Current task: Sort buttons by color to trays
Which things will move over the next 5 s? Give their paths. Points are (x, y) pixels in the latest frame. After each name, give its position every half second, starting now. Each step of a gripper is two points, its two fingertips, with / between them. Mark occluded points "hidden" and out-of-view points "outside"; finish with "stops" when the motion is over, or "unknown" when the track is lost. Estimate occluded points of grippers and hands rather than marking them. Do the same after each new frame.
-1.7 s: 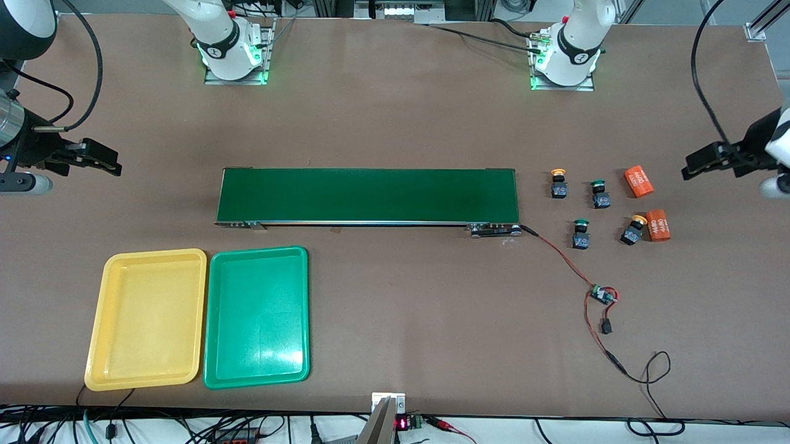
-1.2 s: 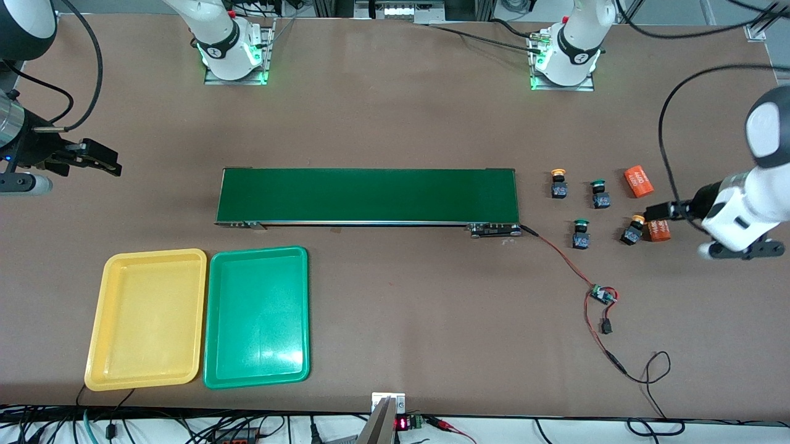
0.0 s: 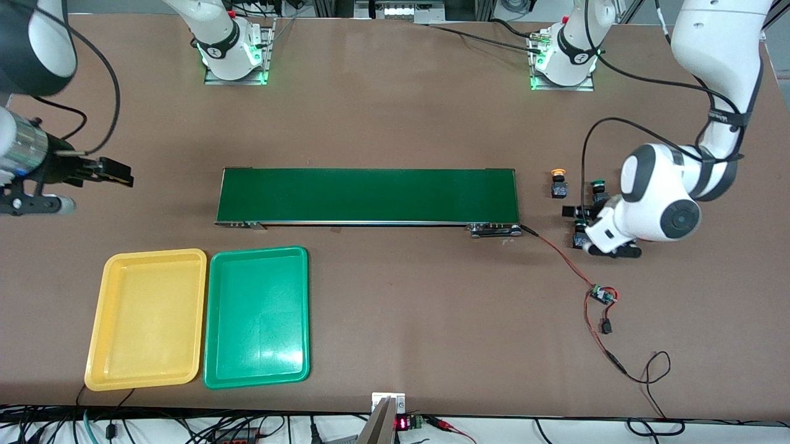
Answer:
yellow push button: (559, 184) (559, 184) (559, 184) (557, 183) hidden hidden hidden hidden (483, 189) (475, 189) (468, 189)
robot's left gripper: (566, 211)/(598, 213) (556, 188)/(586, 191) (545, 185)/(575, 189) (543, 187)/(567, 190) (552, 190)/(565, 192) (540, 203)/(555, 206) (492, 195)/(506, 197) (477, 193)/(500, 198) (541, 206)/(575, 204) (613, 225)/(646, 218) (620, 228)/(651, 236)
robot's right gripper: (84, 183)/(130, 183) (93, 188)/(137, 189) (92, 188)/(136, 189) (88, 188)/(134, 188) (71, 190)/(119, 191) (61, 188)/(109, 191) (57, 187)/(105, 191) (62, 189)/(110, 193) (80, 197)/(125, 199) (115, 197)/(158, 196) (159, 175)/(197, 174)

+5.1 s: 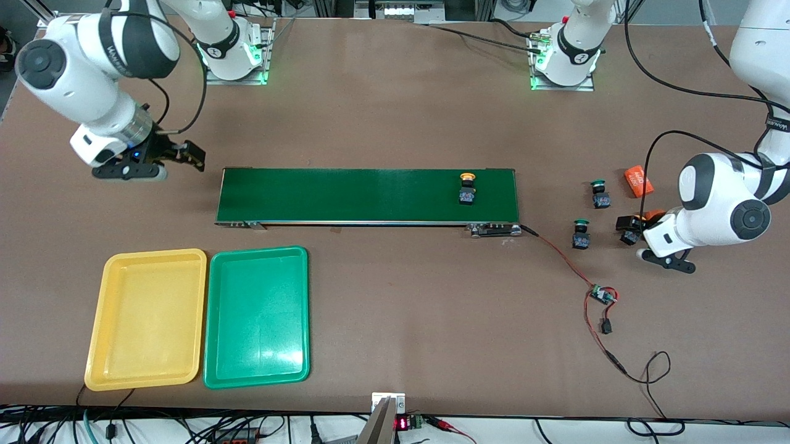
yellow push button: (467, 189) (460, 189) (453, 189) (445, 189) (438, 189) (432, 189) (424, 189) (416, 189) (409, 189) (402, 189) (394, 189)
yellow push button: (633, 229) (633, 229) (633, 229) (636, 230) hidden hidden hidden hidden hidden hidden (471, 191)
robot's left gripper: (618, 227)/(649, 237) (617, 226)/(645, 244) (617, 227)/(642, 245) (625, 234)/(636, 243) (616, 226)/(627, 237) (529, 209)/(544, 215) (493, 193)/(508, 196) (481, 193)/(496, 195) (483, 202)/(515, 205) (572, 223)/(607, 217) (636, 227)/(670, 215)
robot's right gripper: (163, 169)/(200, 168) (236, 164)/(272, 165) (281, 179)/(316, 182) (289, 188)/(322, 192) (291, 190)/(325, 193) (290, 191)/(324, 194) (289, 192)/(323, 195) stops

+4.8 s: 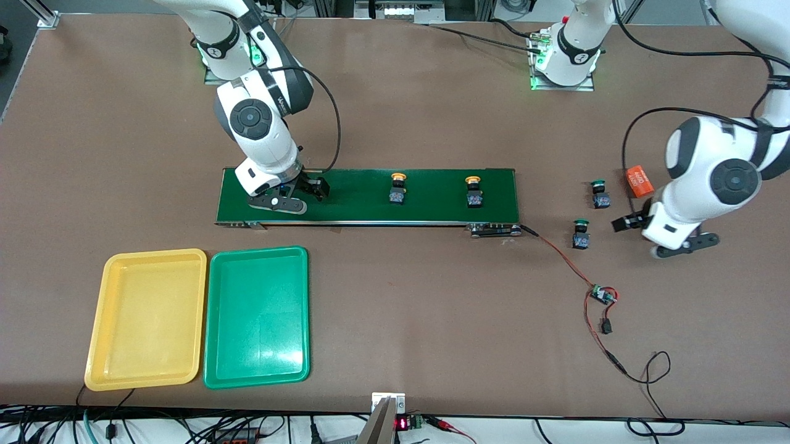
yellow push button: (397, 189) (390, 189) (382, 189) (374, 189) (367, 189) (365, 187) (364, 186) (351, 188) (282, 211) (183, 248) (133, 291)
yellow push button: (474, 191) (466, 191) (459, 191) (452, 191) (444, 191) (437, 191) (430, 191) (422, 191) (414, 191) (406, 191) (399, 191)
orange cylinder: hidden (659, 224) (659, 225) (660, 225) (660, 226) (615, 230) (558, 228) (501, 207) (487, 196) (482, 193) (476, 192)
robot's left gripper: (620, 227)/(655, 218) (654, 225)/(686, 215) (645, 220)/(674, 213) (642, 222)/(671, 218) (646, 223)/(667, 221) (643, 228)/(661, 232) (556, 214)/(572, 225) (499, 196)/(506, 211) (494, 191)/(495, 208) (490, 182)/(491, 206) (553, 208)/(570, 240)
robot's right gripper: (285, 193)/(318, 199) (292, 195)/(326, 200) (316, 185)/(349, 185) (318, 191)/(352, 190) (329, 191)/(363, 193) (330, 190)/(363, 195) (333, 188)/(364, 194) (333, 196)/(348, 198) (271, 216)/(288, 219) (173, 253)/(189, 255) (124, 299)/(141, 299)

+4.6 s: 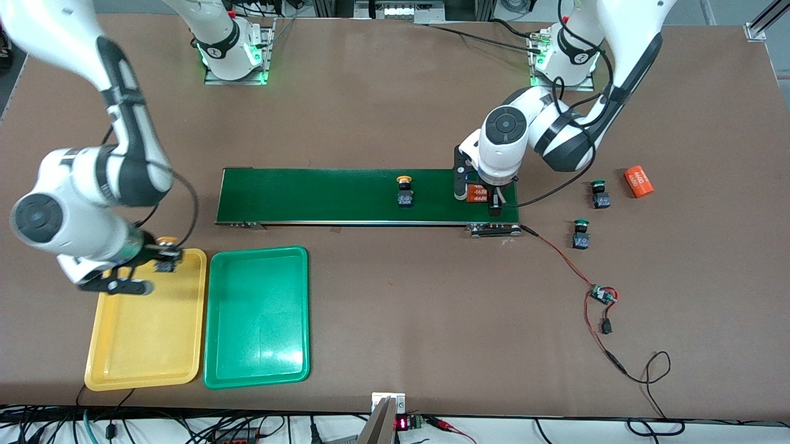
yellow push button: (167, 254) (127, 298) (139, 301) stops
yellow push button: (405, 191) (397, 191) (390, 191) (383, 191) (377, 191) (370, 191) (363, 191) (361, 189) (312, 209) (255, 232) (208, 255)
orange cylinder: (481, 192) (475, 192) (468, 192) (462, 192) (455, 192) (448, 192) (441, 192) (433, 192) (426, 192) (420, 192) (413, 192)
robot's left gripper: (491, 182)/(492, 210) (564, 212)/(582, 243) (581, 223)/(612, 243) (576, 233)/(609, 241) (572, 238)/(604, 244) (563, 235)/(594, 241) (571, 237)/(584, 240) (566, 238)/(580, 243) (522, 221)/(537, 225) (494, 204)/(509, 206) (480, 190)/(496, 193)
robot's right gripper: (160, 259)/(177, 261) (125, 302)/(141, 301) (124, 306)/(149, 305) (123, 283)/(157, 285) (175, 245)/(207, 248) (262, 206)/(295, 211) (307, 189)/(341, 196) (328, 188)/(361, 193) (335, 197)/(354, 199) (307, 216)/(321, 218) (175, 263)/(190, 265)

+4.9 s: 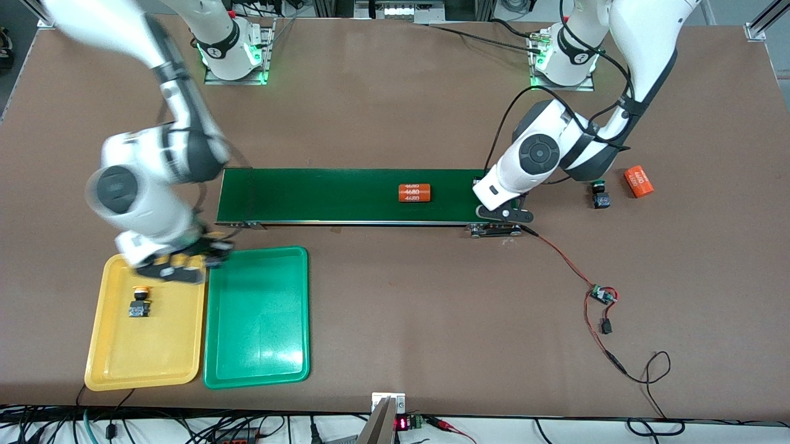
yellow push button: (214, 249) (194, 271) (174, 294) (168, 304) stops
green push button: hidden hidden (473, 189) (469, 189) (461, 189) (454, 189) (447, 189) (440, 189) (432, 189) (425, 189) (419, 189)
orange cylinder: (415, 192) (408, 192) (401, 192) (393, 192) (386, 192) (379, 192) (372, 192) (364, 192) (357, 192) (350, 192) (342, 192)
orange cylinder: (638, 181) (638, 181) (638, 181) (638, 181) (638, 181) (638, 181) (638, 181) (638, 183) (634, 188) (587, 199) (513, 191)
robot's left gripper: (483, 192)/(498, 194) (466, 185)/(496, 191) (535, 214)/(570, 214) (600, 219)/(631, 213) (637, 204)/(665, 193) (624, 186)/(649, 174) (623, 186)/(648, 174) (619, 183)/(638, 174) (625, 187)/(640, 182) (570, 189)/(589, 192) (504, 173)/(519, 185)
robot's right gripper: (211, 255)/(227, 257) (145, 284)/(161, 285) (158, 304)/(172, 305) (156, 307)/(177, 308) (146, 296)/(180, 298) (170, 238)/(205, 239) (242, 183)/(277, 186) (267, 179)/(301, 182) stops

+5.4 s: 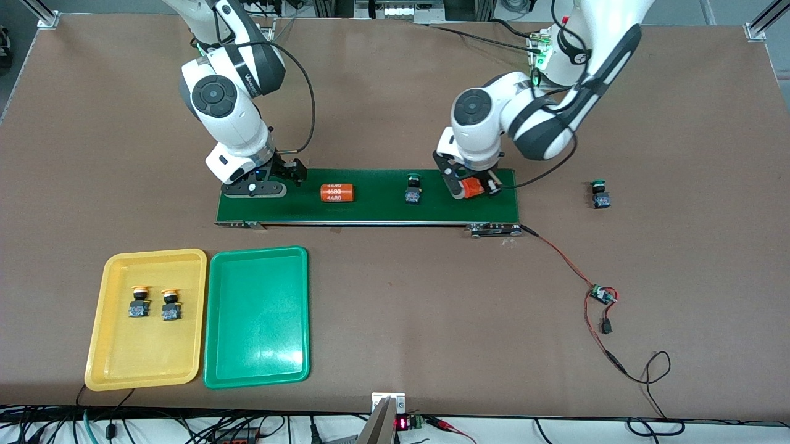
green push button: (413, 189) (406, 189) (398, 189) (390, 189) (383, 189) (378, 187) (369, 194) (357, 206) (345, 218) (268, 263) (232, 292)
green push button: (600, 194) (600, 194) (600, 194) (600, 194) (600, 194) (600, 194) (598, 194) (595, 194) (592, 194) (583, 197) hidden
orange cylinder: (337, 192) (330, 192) (322, 192) (315, 192) (307, 192) (300, 192) (292, 192) (285, 192) (278, 192) (271, 192) (267, 192)
orange cylinder: (476, 186) (476, 190) (472, 193) (467, 195) (459, 195) (452, 195) (445, 195) (438, 195) (431, 195) (424, 195) (420, 195)
robot's left gripper: (480, 178)/(489, 192) (483, 185)/(486, 201) (491, 184)/(497, 214) (572, 211)/(592, 239) (601, 223)/(633, 242) (606, 215)/(639, 218) (596, 206)/(626, 206) (585, 198)/(614, 198) (582, 193)/(598, 194) (583, 199)/(596, 201) (537, 195)/(551, 201)
robot's right gripper: (261, 184)/(296, 184) (261, 185)/(296, 184) (263, 183)/(298, 185) (288, 189)/(323, 189) (330, 181)/(364, 183) (344, 189)/(378, 194) (354, 192)/(385, 197) (356, 202)/(370, 205) (335, 222)/(351, 224) (250, 274)/(267, 275) (228, 307)/(243, 306)

